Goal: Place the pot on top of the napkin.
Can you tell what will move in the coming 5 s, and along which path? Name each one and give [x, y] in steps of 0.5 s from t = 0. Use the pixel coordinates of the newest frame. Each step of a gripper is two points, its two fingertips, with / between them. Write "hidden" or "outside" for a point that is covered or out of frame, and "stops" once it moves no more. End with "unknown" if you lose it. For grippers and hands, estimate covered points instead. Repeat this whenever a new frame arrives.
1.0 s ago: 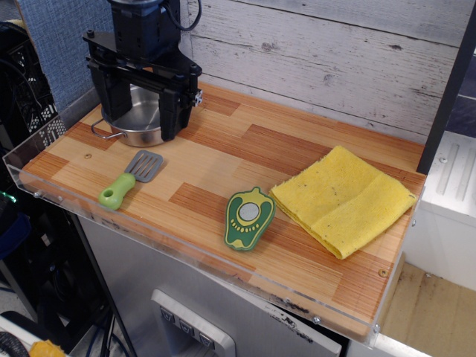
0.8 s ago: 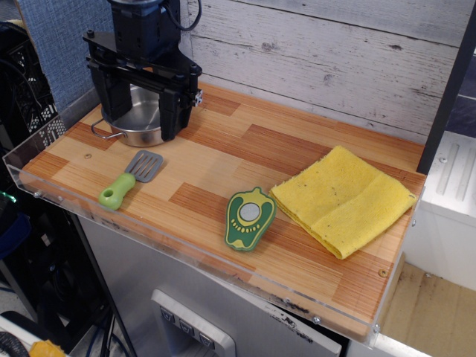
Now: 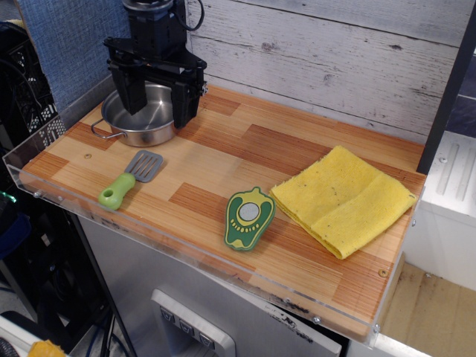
silver metal pot: [143, 115] [143, 115] [143, 115] [133, 116] [121, 113] [107, 105] [131, 92] [224, 121] [291, 151] [324, 169] [347, 179]
black robot gripper: [135, 112]/[181, 127] [133, 111]/[177, 125] [132, 120]/[173, 135] [132, 130]/[164, 143] [132, 130]/[155, 140] [130, 115]/[145, 122] [163, 101]/[173, 106] [260, 143]/[270, 148] [326, 181]/[337, 186] [354, 201]/[366, 206] [375, 212]/[386, 217]

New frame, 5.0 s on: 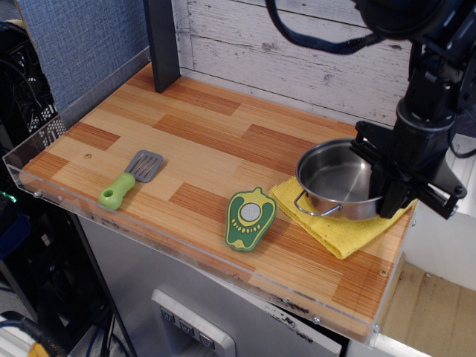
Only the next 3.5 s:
silver metal pot: [347, 179] [349, 187] [352, 189] stops
black robot gripper: [375, 212]/[386, 217] [370, 211]/[388, 225] [359, 165]/[414, 199] [227, 70]/[292, 95] [179, 66]/[239, 89] [169, 74]/[225, 97] [159, 78]/[219, 99] [159, 78]/[218, 99]

